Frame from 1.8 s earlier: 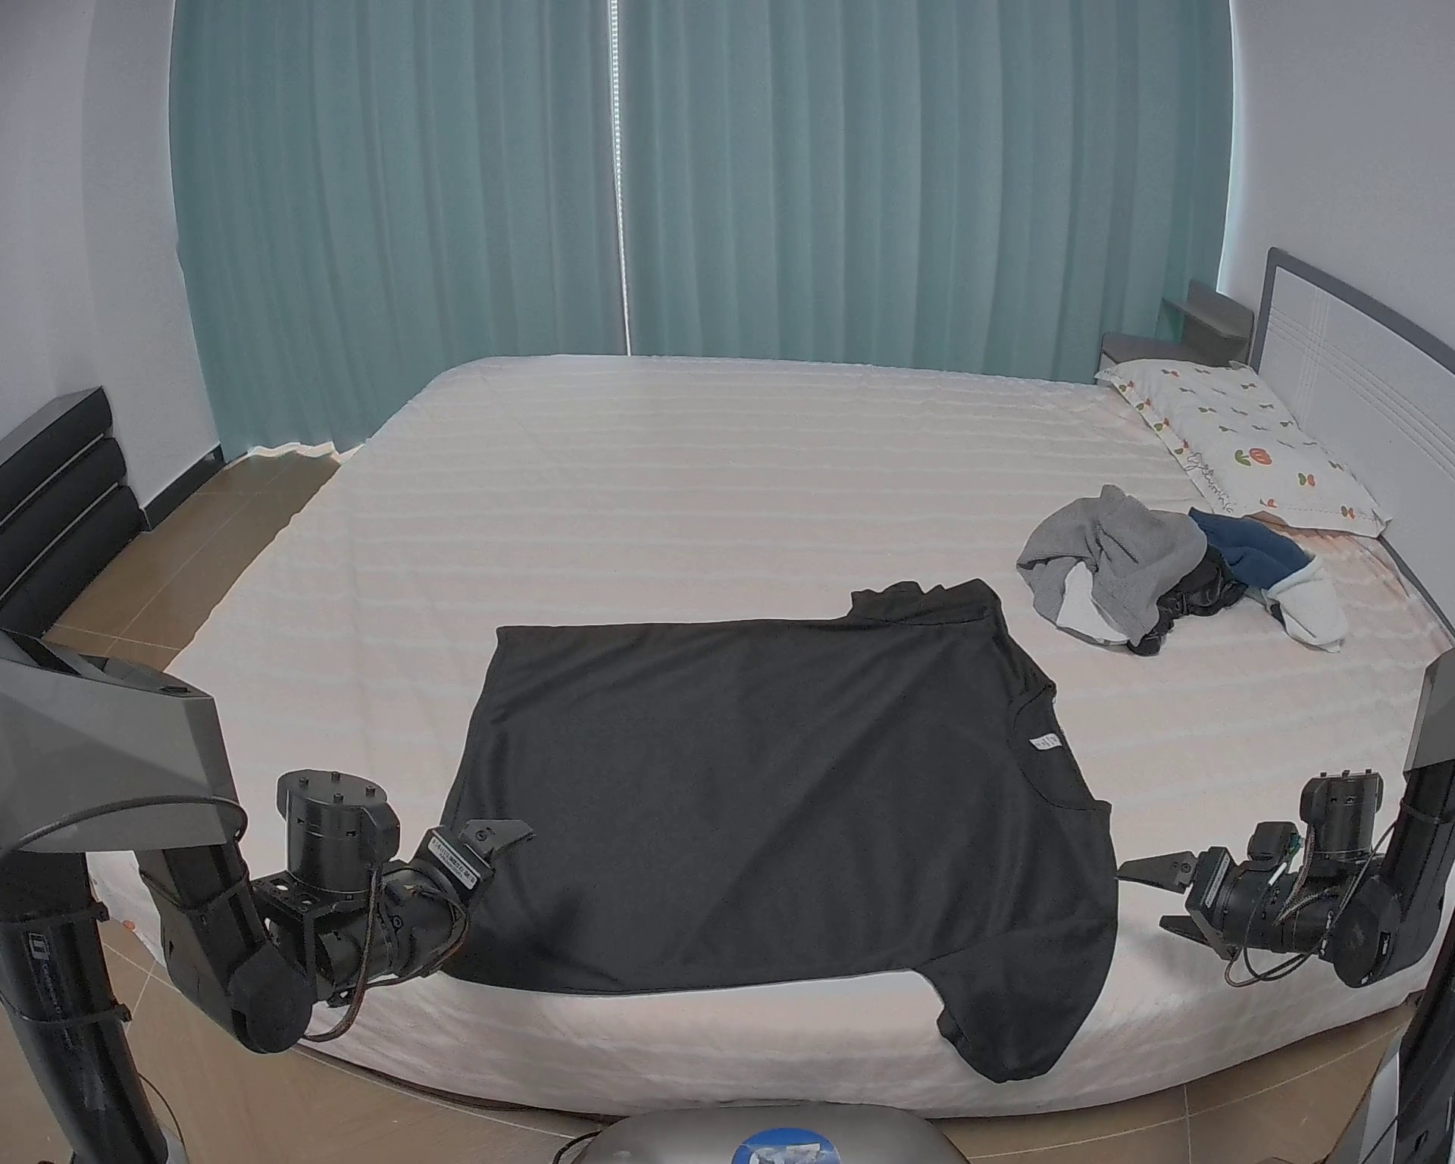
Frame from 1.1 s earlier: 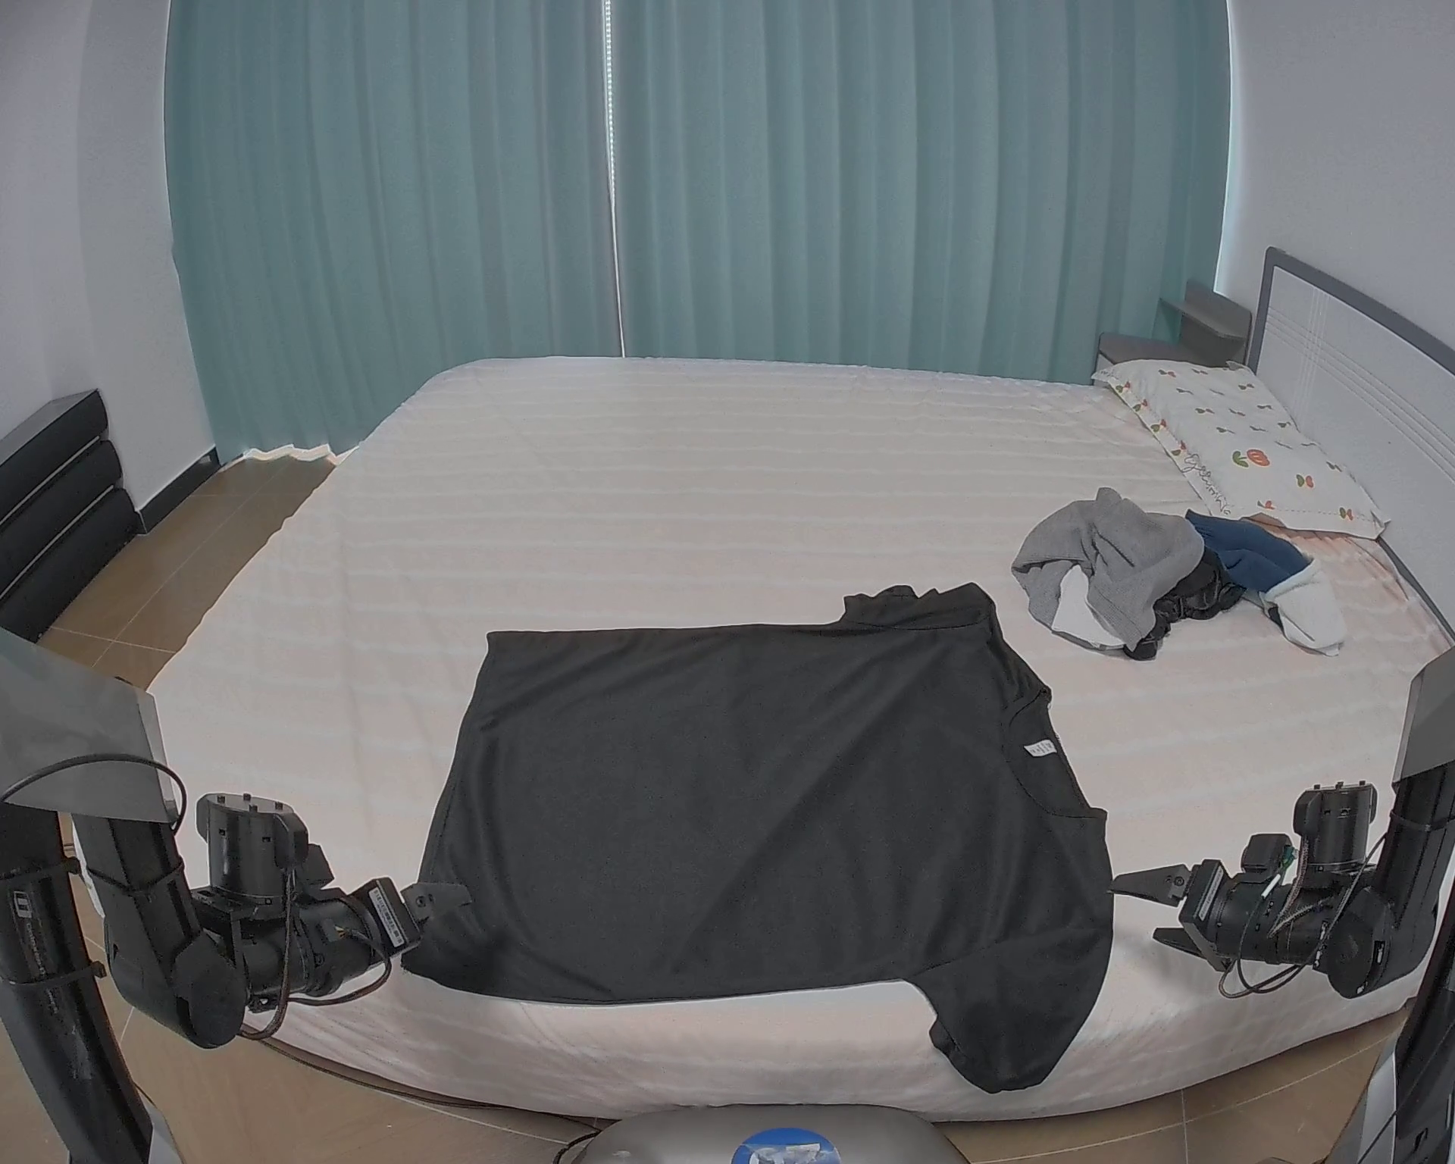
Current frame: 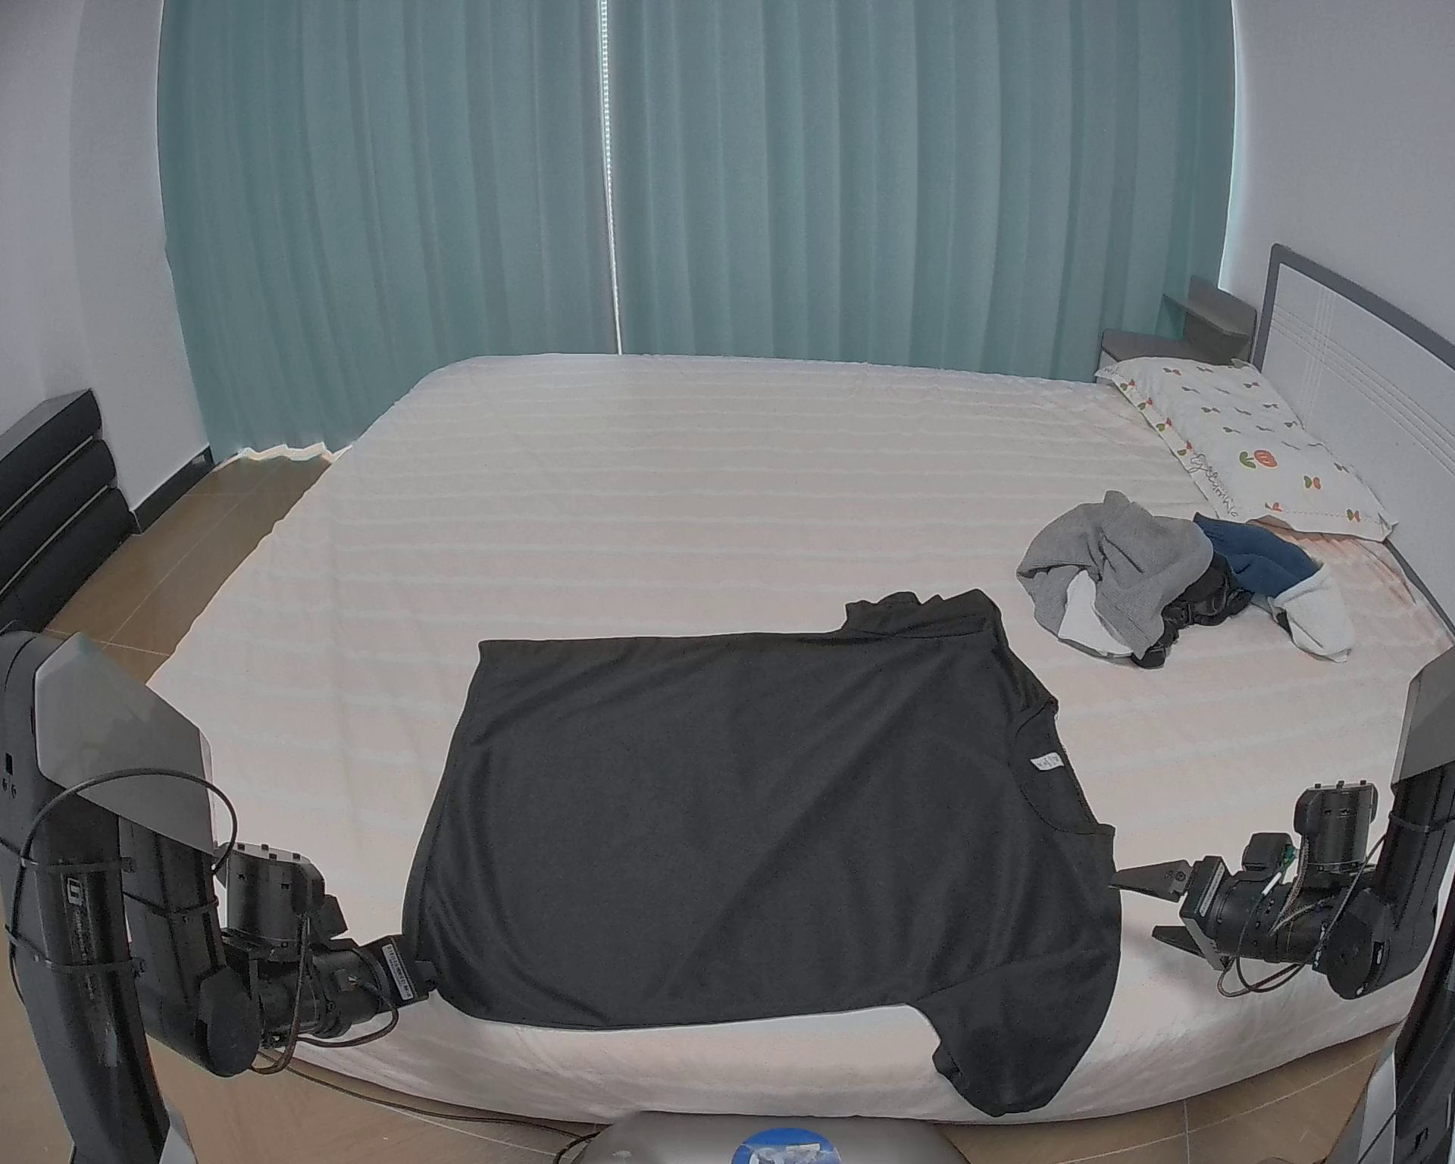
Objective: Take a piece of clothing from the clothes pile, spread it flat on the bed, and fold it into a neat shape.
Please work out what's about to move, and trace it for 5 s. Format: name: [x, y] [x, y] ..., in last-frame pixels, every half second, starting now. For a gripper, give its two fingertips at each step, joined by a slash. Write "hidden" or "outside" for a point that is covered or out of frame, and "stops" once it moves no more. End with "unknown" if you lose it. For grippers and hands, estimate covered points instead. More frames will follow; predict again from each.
black T-shirt: [793, 834] [791, 834] [793, 830] [793, 822] [793, 818] [793, 818] [793, 818] [794, 821] [795, 826] [793, 843] [787, 878]
robot's left gripper: [427, 972]/[431, 970] [414, 973]/[418, 972] [411, 949]/[415, 946] [411, 936]/[415, 933] [415, 929]/[419, 926] [417, 934]/[420, 931] [418, 934]/[421, 931] [418, 934]/[421, 931] [405, 943]/[409, 941] [379, 994]/[384, 994] [368, 1024]/[373, 1024]
robot's right gripper: [1120, 869]/[1159, 921] [1121, 871]/[1162, 921] [1088, 878]/[1138, 923] [1117, 847]/[1119, 850] [1094, 826]/[1122, 853] [1087, 866]/[1138, 912] [1053, 945]/[1112, 971] [1088, 966]/[1092, 968] [1119, 987]/[1123, 988] [1143, 1010]/[1147, 1010] [1168, 1044]/[1172, 1043]

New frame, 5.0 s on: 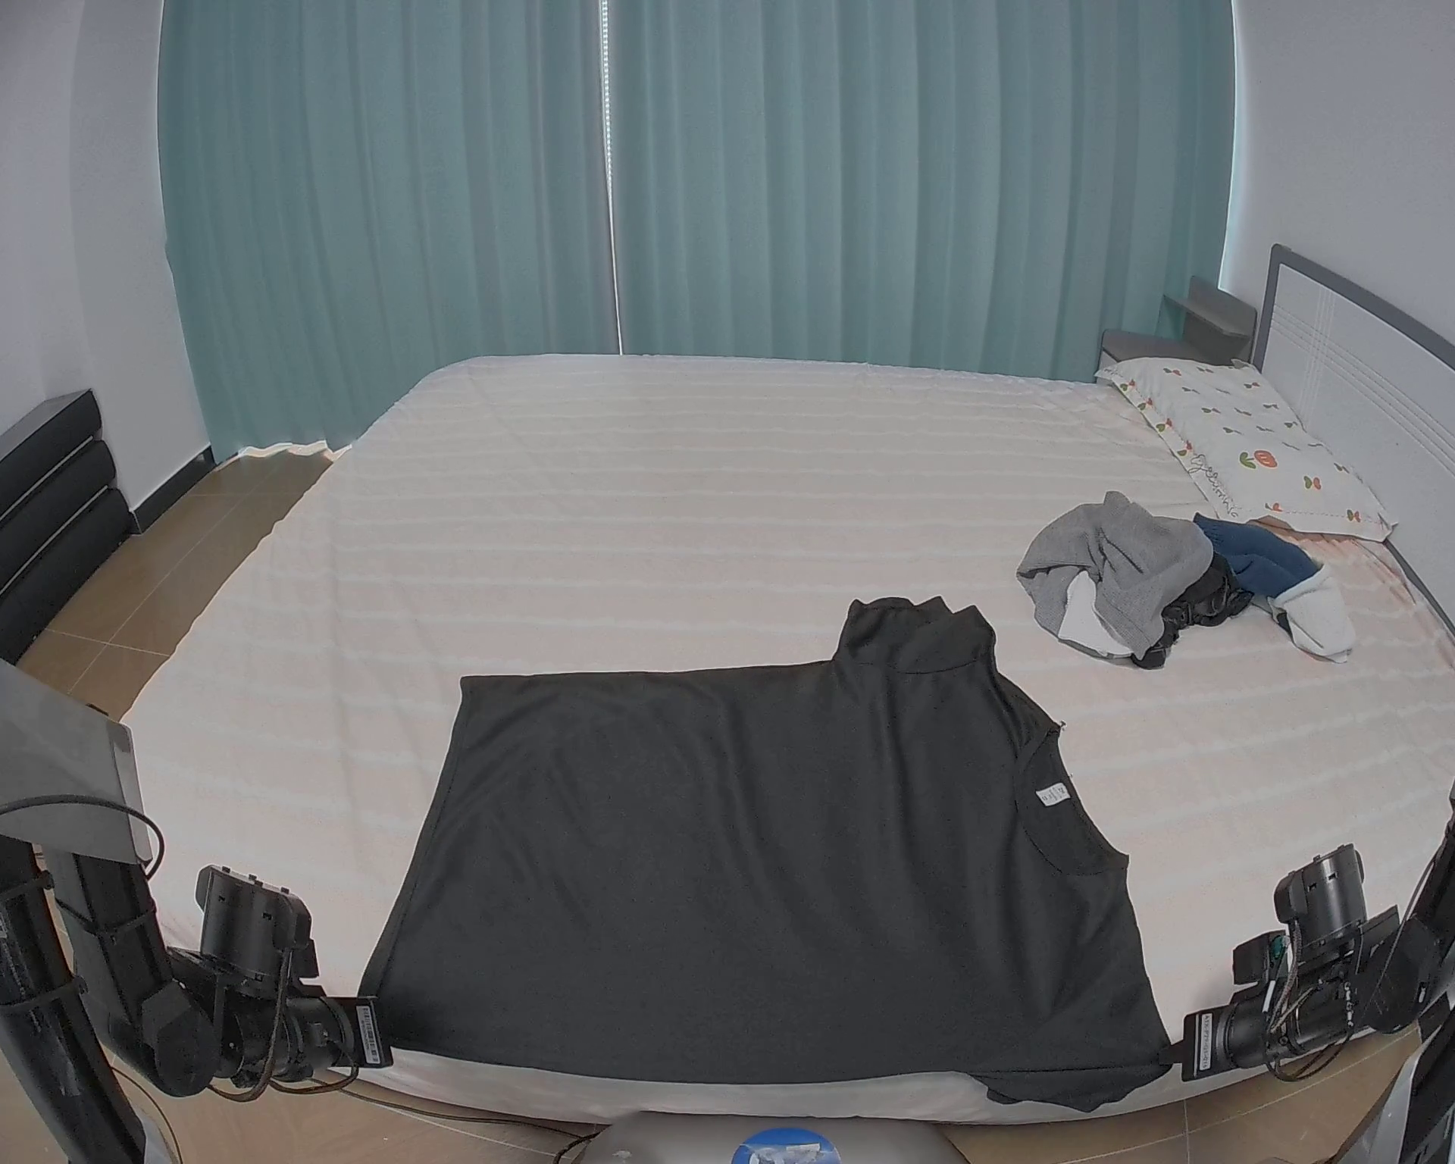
black T-shirt: [787, 878] [790, 883] [793, 889] [788, 863] [782, 837] stops
robot's left gripper: [368, 1024]/[373, 1024] [351, 1050]/[357, 1051] [356, 985]/[362, 985] [363, 928]/[367, 927] [353, 889]/[358, 886] [360, 948]/[366, 946] [380, 896]/[385, 893] [382, 890]/[387, 886] [388, 888]/[392, 885] [376, 935]/[380, 933] [396, 899]/[401, 896]
robot's right gripper: [1168, 1044]/[1172, 1043] [1189, 1068]/[1194, 1067] [1190, 1017]/[1195, 1017] [1180, 910]/[1184, 912] [1181, 877]/[1185, 879] [1189, 894]/[1193, 896] [1182, 857]/[1185, 859] [1165, 819]/[1169, 821] [1159, 819]/[1163, 821] [1187, 922]/[1191, 922] [1172, 897]/[1176, 898]

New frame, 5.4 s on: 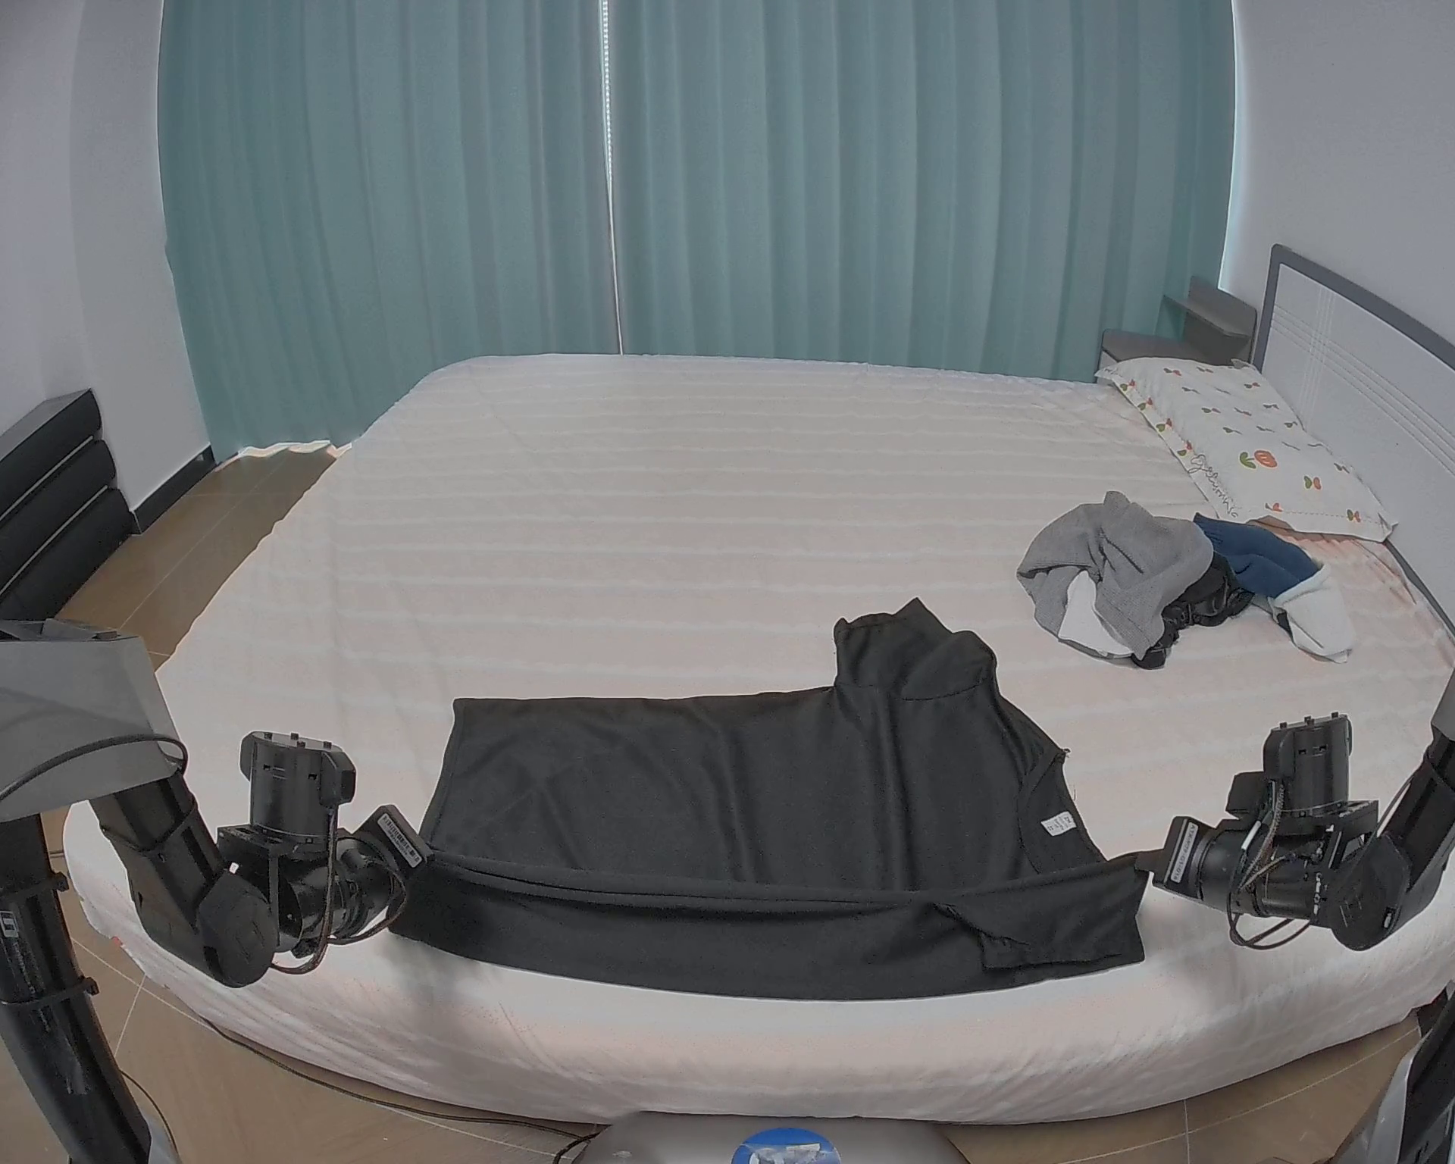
robot's left gripper: [411, 860]/[415, 857] [411, 859]/[414, 855] [410, 869]/[443, 836] [375, 869]/[433, 795] [422, 872]/[484, 797] [448, 891]/[522, 831] [458, 852]/[516, 774] [421, 786]/[452, 695] [411, 818]/[468, 750] [431, 836]/[484, 783] [438, 826]/[441, 823]
robot's right gripper: [1146, 851]/[1149, 853] [1131, 822]/[1134, 824] [1109, 819]/[1121, 825] [1116, 786]/[1167, 842] [1123, 818]/[1155, 889] [1111, 837]/[1141, 903] [1100, 873]/[1132, 937] [1100, 873]/[1131, 938] [1106, 861]/[1137, 926] [1108, 853]/[1139, 919] [1129, 807]/[1161, 872]

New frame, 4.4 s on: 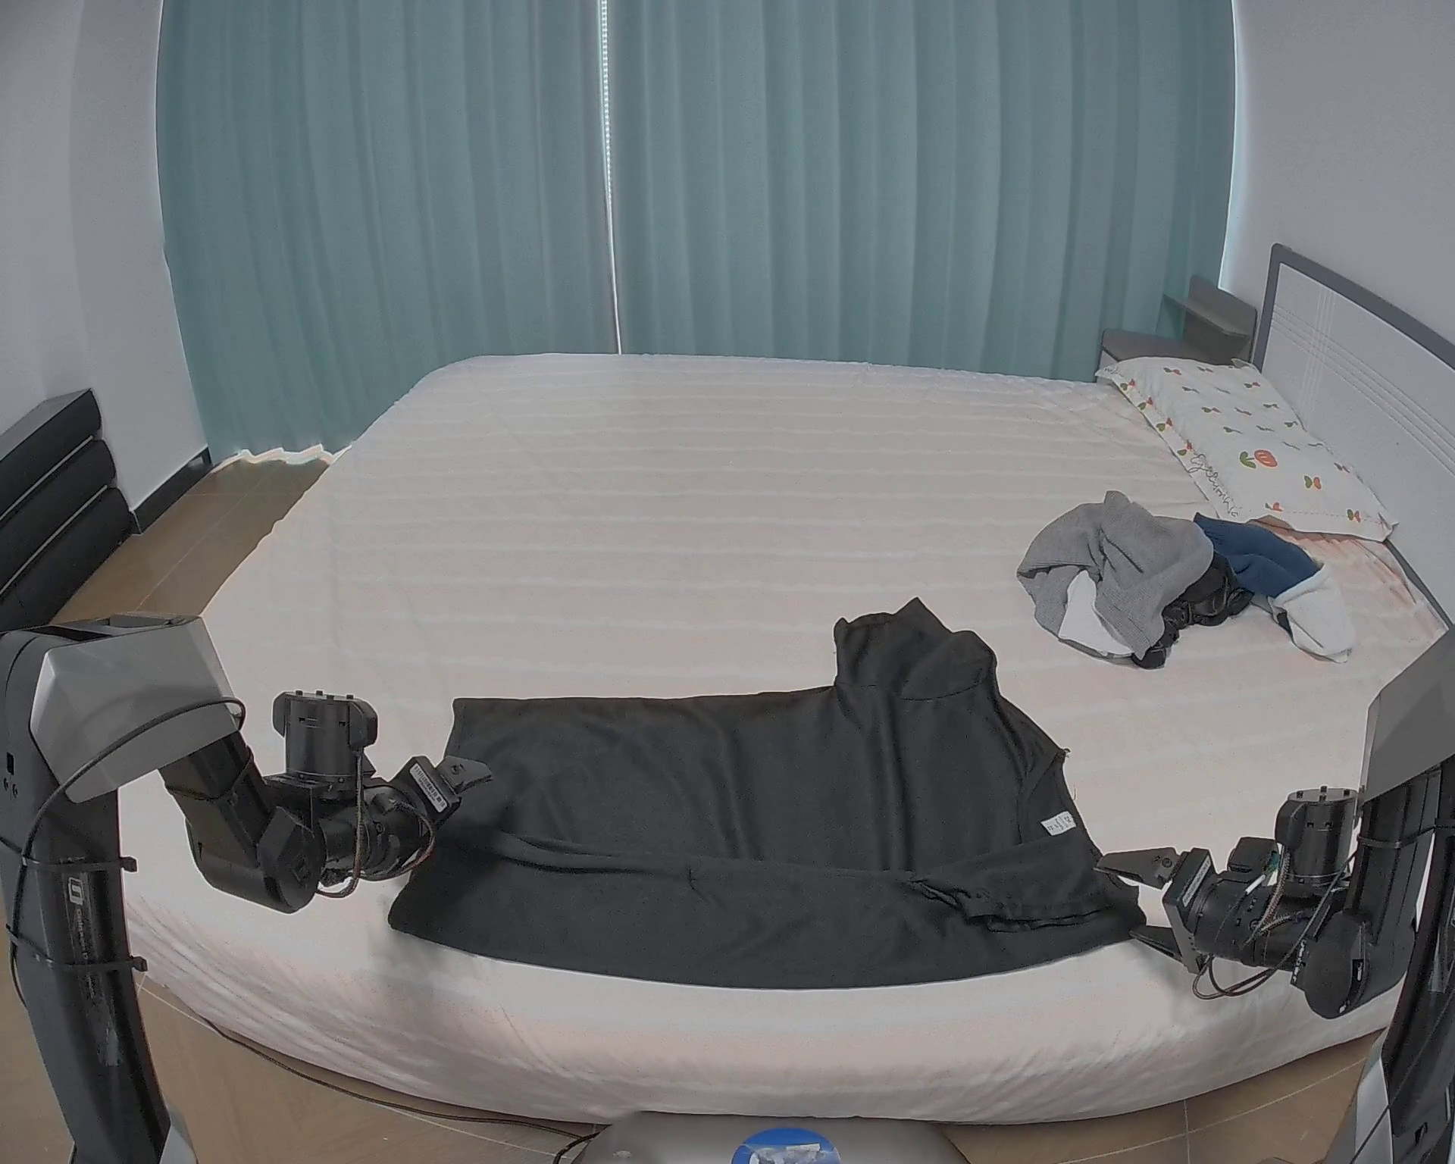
robot's left gripper: [426, 838]/[487, 776] [441, 821]/[444, 818] [425, 821]/[428, 817] [425, 827]/[428, 823] [426, 827]/[429, 824] [426, 827]/[429, 824] [425, 827]/[429, 824] [425, 826]/[428, 823] [418, 825]/[421, 821] [396, 851]/[445, 791] [393, 855]/[447, 786]
robot's right gripper: [1107, 854]/[1138, 919] [1128, 821]/[1160, 887] [1095, 768]/[1132, 829] [1062, 786]/[1109, 832] [1048, 791]/[1094, 836] [1046, 786]/[1091, 830] [1045, 806]/[1084, 842] [1075, 812]/[1077, 815] [1080, 795]/[1082, 798] [1056, 779]/[1094, 821] [1051, 812]/[1092, 870]

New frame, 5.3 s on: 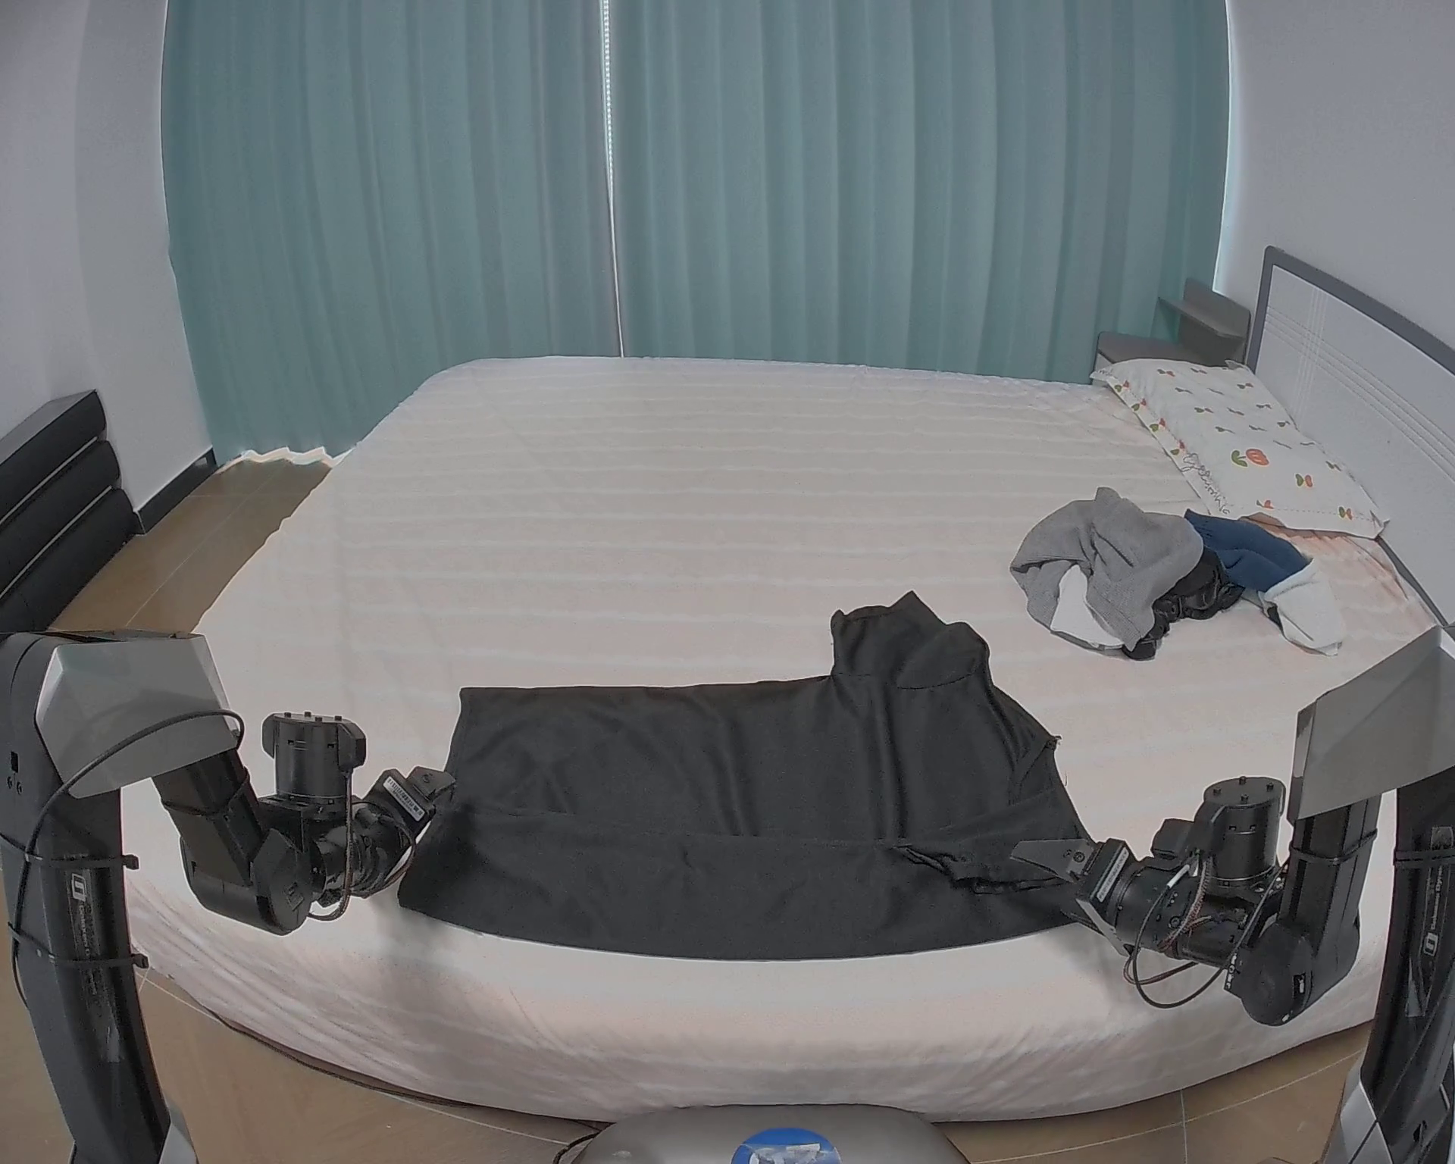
robot's left gripper: [393, 853]/[447, 784] [393, 852]/[447, 783] [393, 852]/[447, 783] [393, 851]/[447, 782] [393, 852]/[447, 783] [393, 852]/[447, 783] [393, 852]/[447, 783] [392, 852]/[447, 782] [388, 845]/[440, 775] [384, 830]/[430, 755] [382, 827]/[427, 752]
robot's right gripper: [1022, 840]/[1068, 895] [1001, 831]/[1048, 887] [1008, 798]/[1051, 860] [1001, 817]/[1048, 877] [1002, 822]/[1051, 881] [1034, 854]/[1036, 857] [1038, 859]/[1041, 863] [1042, 889]/[1055, 899] [1032, 818]/[1089, 870] [1039, 788]/[1095, 840] [1047, 824]/[1114, 865]

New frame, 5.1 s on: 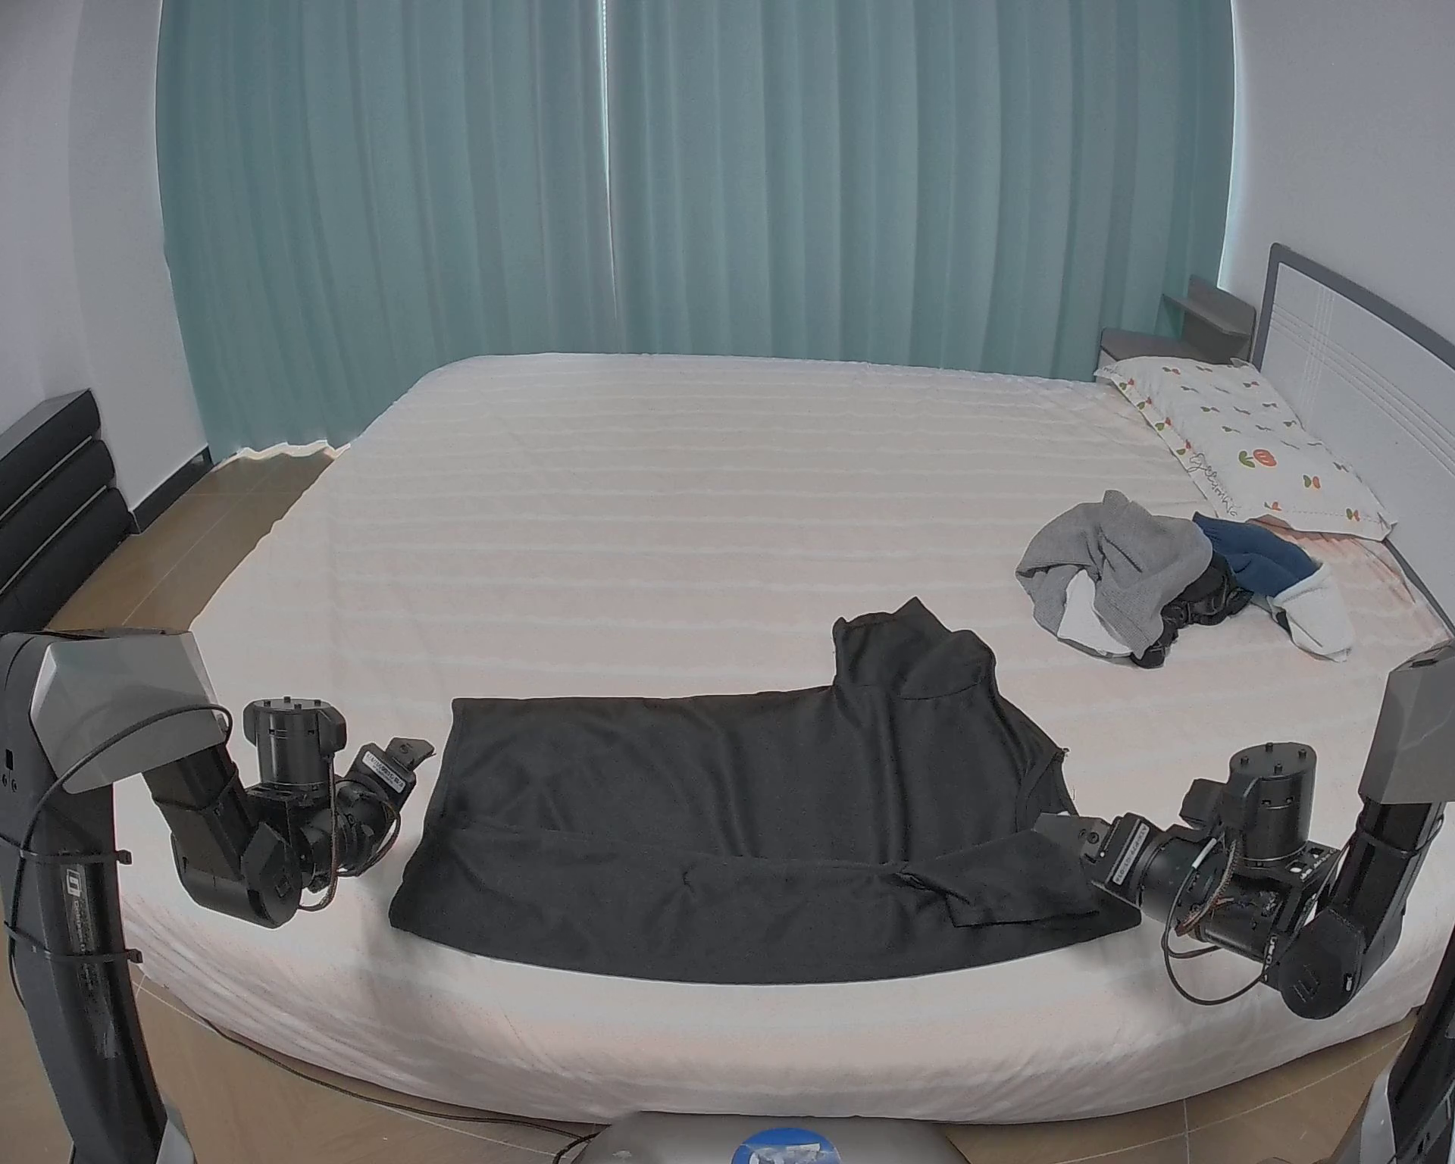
black T-shirt: [775, 823] [775, 823] [783, 823] [804, 824] [823, 825] [807, 829] [783, 833] stops
robot's left gripper: [382, 827]/[427, 752] [384, 825]/[430, 750] [376, 817]/[419, 740] [374, 817]/[416, 740] [405, 819]/[447, 738] [428, 803]/[469, 719] [395, 740]/[440, 662] [412, 698]/[467, 635] [439, 728]/[494, 672] [457, 708]/[479, 687] [448, 703]/[451, 699]
robot's right gripper: [1045, 813]/[1111, 854] [997, 820]/[1055, 869] [1032, 809]/[1083, 863] [1077, 759]/[1114, 825] [1074, 755]/[1111, 821] [1075, 755]/[1111, 821] [1077, 756]/[1109, 824] [1071, 774]/[1101, 840] [1062, 790]/[1095, 854] [1062, 791]/[1095, 855] [1058, 745]/[1102, 801]

